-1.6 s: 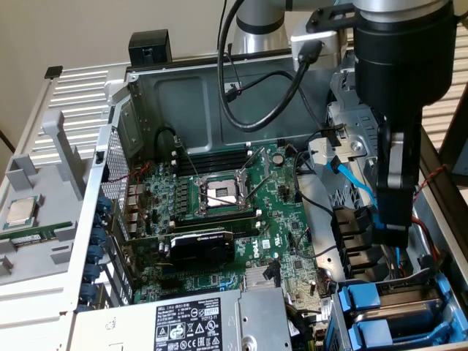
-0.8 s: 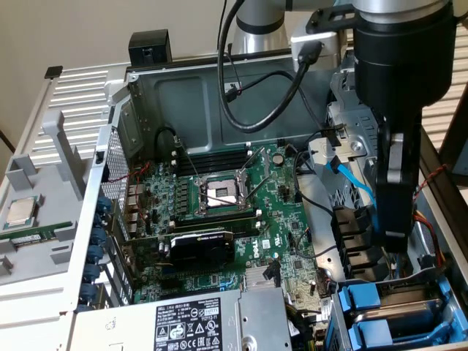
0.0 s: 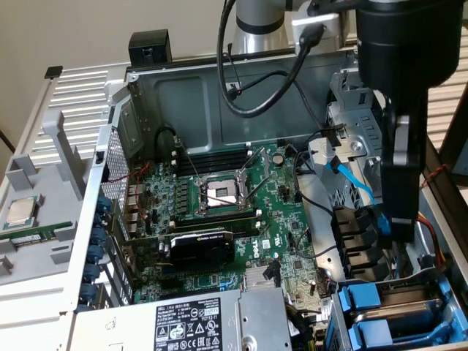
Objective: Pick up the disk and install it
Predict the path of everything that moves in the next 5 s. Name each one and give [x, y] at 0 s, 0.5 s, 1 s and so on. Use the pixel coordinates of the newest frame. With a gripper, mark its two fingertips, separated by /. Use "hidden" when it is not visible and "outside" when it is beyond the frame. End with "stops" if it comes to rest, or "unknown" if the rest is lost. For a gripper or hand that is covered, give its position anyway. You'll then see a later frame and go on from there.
black two-finger gripper: [402, 241]/[390, 196] [404, 234]/[392, 189] [405, 227]/[393, 182] [407, 221]/[394, 176] [407, 218]/[395, 172] [408, 213]/[396, 168] [409, 208]/[397, 163] [413, 201]/[400, 156] [418, 203]/[405, 157] [423, 208]/[410, 161] [429, 213]/[415, 165]

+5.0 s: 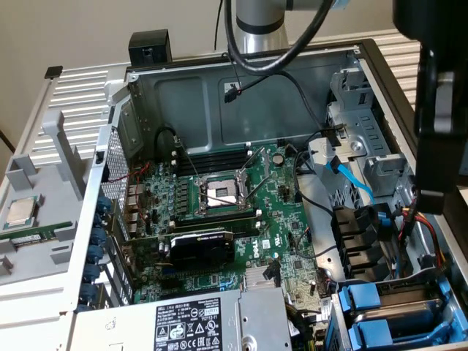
black two-finger gripper: [429, 213]/[415, 165] [429, 215]/[415, 167] [429, 217]/[415, 168] [429, 220]/[414, 169] [429, 222]/[414, 171] [429, 220]/[412, 169] [429, 218]/[411, 167] [428, 215]/[408, 164] [427, 213]/[404, 162] [426, 211]/[401, 160] [422, 212]/[398, 160]

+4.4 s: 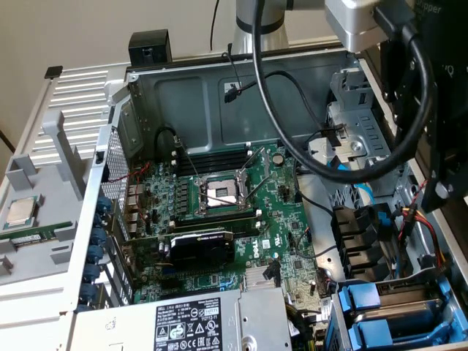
black two-finger gripper: [426, 211]/[401, 159] [423, 212]/[398, 160] [420, 213]/[395, 161] [416, 214]/[392, 161] [413, 215]/[389, 162] [411, 219]/[387, 166] [416, 223]/[390, 171] [421, 226]/[393, 176] [425, 226]/[395, 180] [429, 227]/[397, 182] [431, 227]/[398, 180]

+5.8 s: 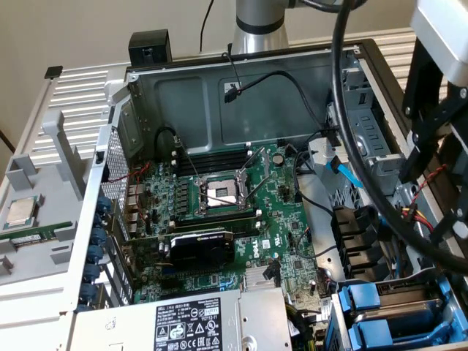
black two-finger gripper: [434, 241]/[405, 181] [438, 250]/[411, 192] [442, 258]/[417, 203] [447, 266]/[423, 214] [446, 273]/[422, 221] [445, 279]/[421, 227] [445, 285]/[421, 233] [444, 292]/[420, 239] [446, 293]/[421, 241] [448, 294]/[424, 242] [451, 294]/[426, 242]

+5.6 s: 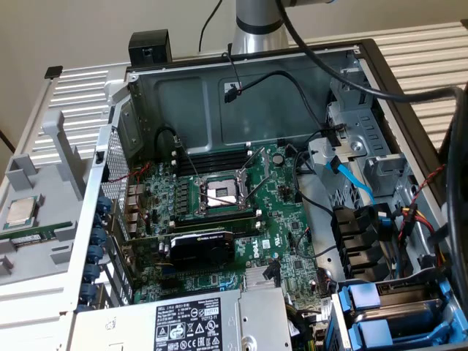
black two-finger gripper: [453, 294]/[429, 243] [450, 297]/[425, 246] [447, 299]/[422, 249] [444, 300]/[419, 250] [441, 296]/[418, 246] [441, 303]/[417, 252] [441, 306]/[417, 256] stops

